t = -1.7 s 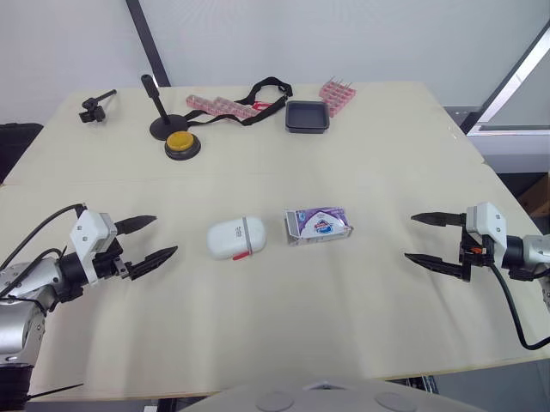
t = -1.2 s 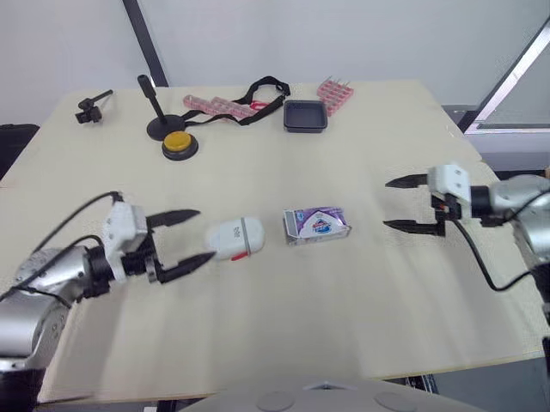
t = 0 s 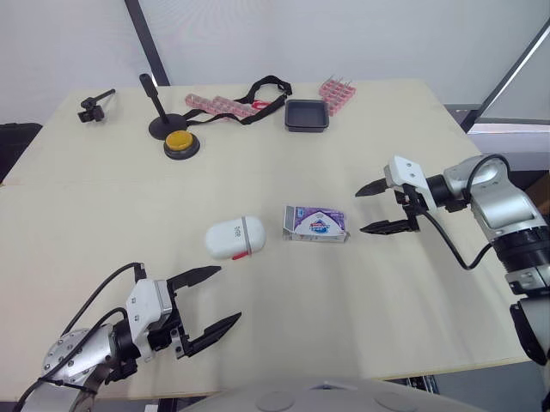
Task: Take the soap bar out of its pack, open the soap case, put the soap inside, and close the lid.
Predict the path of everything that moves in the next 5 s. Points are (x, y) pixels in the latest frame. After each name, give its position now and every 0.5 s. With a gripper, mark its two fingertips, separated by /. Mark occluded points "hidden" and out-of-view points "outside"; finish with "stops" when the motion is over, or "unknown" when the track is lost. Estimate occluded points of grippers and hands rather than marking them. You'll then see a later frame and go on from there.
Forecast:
purple and white soap carton: (315, 224) (315, 224) (315, 224) (315, 224) (315, 224) (315, 224) (314, 223) (319, 223) (326, 219) (354, 203) (408, 176)
left gripper: (222, 268)/(242, 312) (223, 262)/(244, 305) (225, 256)/(246, 298) (227, 251)/(249, 293) (229, 256)/(251, 298) (229, 257)/(251, 300) (229, 257)/(251, 300) (229, 256)/(250, 298) (230, 256)/(250, 298) (232, 255)/(252, 297) (232, 252)/(252, 295)
right gripper: (355, 195)/(359, 230) (349, 199)/(351, 234) (343, 202)/(343, 237) (339, 206)/(339, 241) (339, 207)/(337, 239) (339, 212)/(334, 233) (339, 210)/(334, 232) (343, 208)/(341, 225) (350, 202)/(349, 217) (381, 191)/(378, 204) (441, 176)/(430, 186)

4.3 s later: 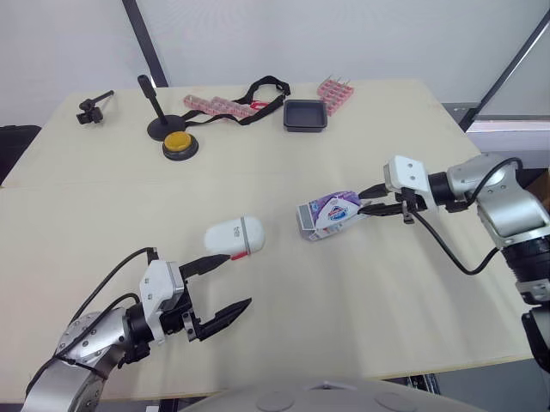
purple and white soap carton: (332, 215) (386, 187) (441, 159) (433, 172) (417, 183) (409, 186) (413, 186) (416, 187) (419, 188) stops
left gripper: (231, 256)/(252, 298) (232, 253)/(252, 296) (233, 250)/(252, 294) (233, 247)/(252, 290) (233, 245)/(252, 286) (232, 239)/(250, 280) (215, 207)/(226, 244) (220, 206)/(227, 243) (231, 215)/(235, 252) (237, 218)/(239, 253) (237, 214)/(239, 250)
right gripper: (357, 197)/(357, 211) (417, 182)/(409, 193) (477, 167)/(462, 175) (458, 184)/(446, 189) (447, 193)/(425, 199) (439, 182)/(416, 207) (389, 212)/(384, 252) (374, 218)/(370, 259) (370, 216)/(363, 255) stops

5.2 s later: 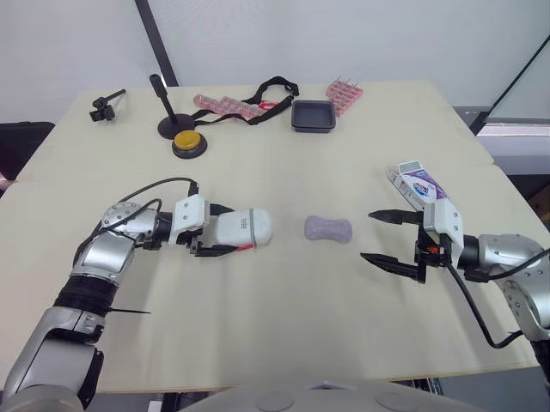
white soap case body with red tab: (234, 229) (258, 218) (271, 213) (271, 212) (272, 211) (272, 212) (271, 213) (271, 215) (272, 215) (272, 216) (267, 219)
translucent white soap case lid: (263, 227) (292, 217) (305, 213) (305, 211) (307, 210) (310, 212) (339, 220) (387, 231) (398, 220) (393, 224) (395, 226)
left gripper: (236, 212)/(239, 248) (263, 196)/(265, 239) (277, 189)/(278, 235) (277, 188)/(279, 233) (277, 187)/(280, 233) (275, 188)/(278, 234) (273, 191)/(276, 236) (273, 194)/(275, 238) (272, 195)/(276, 239) (272, 196)/(277, 239) (266, 199)/(272, 241)
right gripper: (368, 215)/(359, 253) (333, 209)/(321, 227) (315, 208)/(301, 215) (311, 210)/(300, 213) (313, 210)/(302, 211) (316, 213)/(306, 214) (346, 218)/(337, 223) (395, 224)/(385, 236) (407, 212)/(396, 227) (399, 215)/(391, 236) (392, 190)/(383, 221)

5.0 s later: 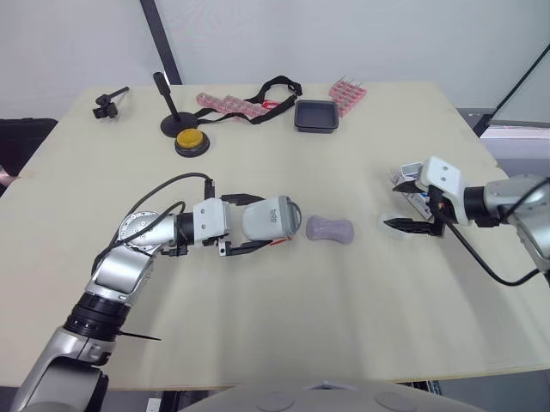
purple and white soap carton: (422, 190) (419, 190) (418, 190) (418, 190) (418, 190) (418, 190) (418, 190) (418, 190) (417, 190) (414, 189) (411, 187)
white soap case body with red tab: (267, 219) (261, 226) (260, 237) (261, 252) (258, 246) (249, 242) (235, 242) (228, 243) (225, 243) (223, 244) (219, 245)
gray ribbed soap tray: (276, 219) (270, 226) (268, 238) (270, 254) (274, 250) (280, 248) (280, 249) (280, 249) (280, 249) (278, 251) (275, 252)
left gripper: (266, 199)/(272, 241) (261, 205)/(264, 247) (260, 216)/(260, 258) (262, 231)/(260, 272) (260, 227)/(257, 266) (250, 222)/(247, 261) (235, 220)/(231, 259) (231, 221)/(225, 262) (228, 216)/(223, 259) (223, 191)/(225, 235) (211, 257)/(226, 303)
right gripper: (392, 190)/(383, 221) (372, 237)/(370, 285) (361, 255)/(361, 308) (357, 254)/(354, 305) (356, 253)/(353, 302) (356, 253)/(353, 301) (356, 250)/(354, 298) (356, 250)/(354, 298) (357, 251)/(355, 299) (359, 242)/(357, 287) (344, 217)/(339, 259)

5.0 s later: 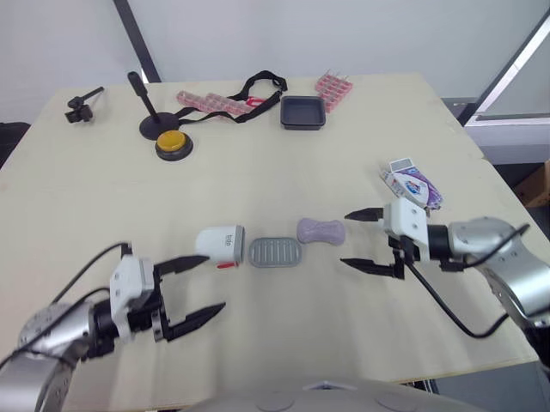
lavender soap bar: (321, 231) (321, 231) (319, 230) (319, 230) (320, 228) (290, 211) (273, 237) (271, 248) (275, 249) stops
left gripper: (211, 257)/(226, 303) (211, 282)/(227, 333) (215, 296)/(226, 353) (212, 274)/(225, 325) (213, 264)/(229, 313) (211, 258)/(228, 302) (207, 249)/(226, 290) (207, 244)/(226, 286) (204, 229)/(222, 271) (215, 222)/(217, 266) (220, 220)/(215, 262)
right gripper: (344, 217)/(339, 259) (318, 203)/(314, 240) (314, 212)/(310, 246) (311, 214)/(308, 248) (314, 218)/(311, 239) (286, 200)/(282, 222) (269, 226)/(265, 248) (268, 231)/(263, 256) (287, 209)/(279, 245) (348, 241)/(340, 289) (371, 258)/(364, 309)

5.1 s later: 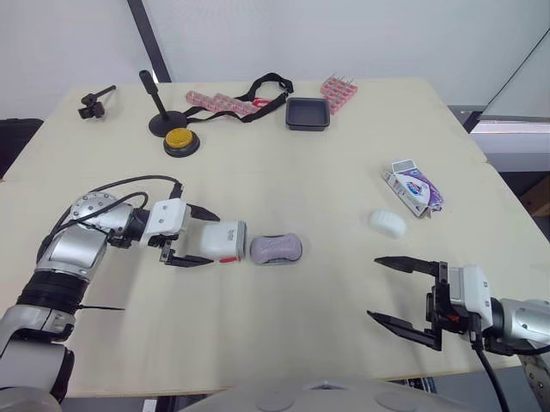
lavender soap bar: (276, 249) (278, 249) (278, 249) (278, 249) (278, 249) (278, 249) (277, 248) (278, 246) (287, 244) (292, 238) (281, 235)
white soap case body with red tab: (223, 239) (223, 241) (225, 239) (226, 239) (225, 240) (222, 242) (225, 242) (225, 245) (231, 243) (240, 239) (244, 235)
gray ribbed soap tray: (276, 250) (278, 250) (278, 250) (278, 250) (278, 250) (278, 250) (277, 249) (278, 248) (287, 246) (292, 241) (281, 238)
left gripper: (221, 220)/(215, 261) (229, 220)/(223, 259) (230, 219)/(224, 257) (230, 218)/(225, 257) (229, 219)/(223, 258) (227, 222)/(221, 261) (229, 222)/(223, 261) (229, 225)/(224, 265) (234, 224)/(229, 263) (242, 220)/(238, 259) (247, 215)/(243, 255)
right gripper: (373, 260)/(366, 311) (374, 258)/(368, 310) (361, 250)/(356, 301) (334, 226)/(329, 271) (304, 215)/(300, 256) (278, 226)/(274, 264) (278, 232)/(275, 268) (278, 233)/(275, 261) (289, 230)/(287, 259) (296, 225)/(294, 254) (288, 221)/(284, 251)

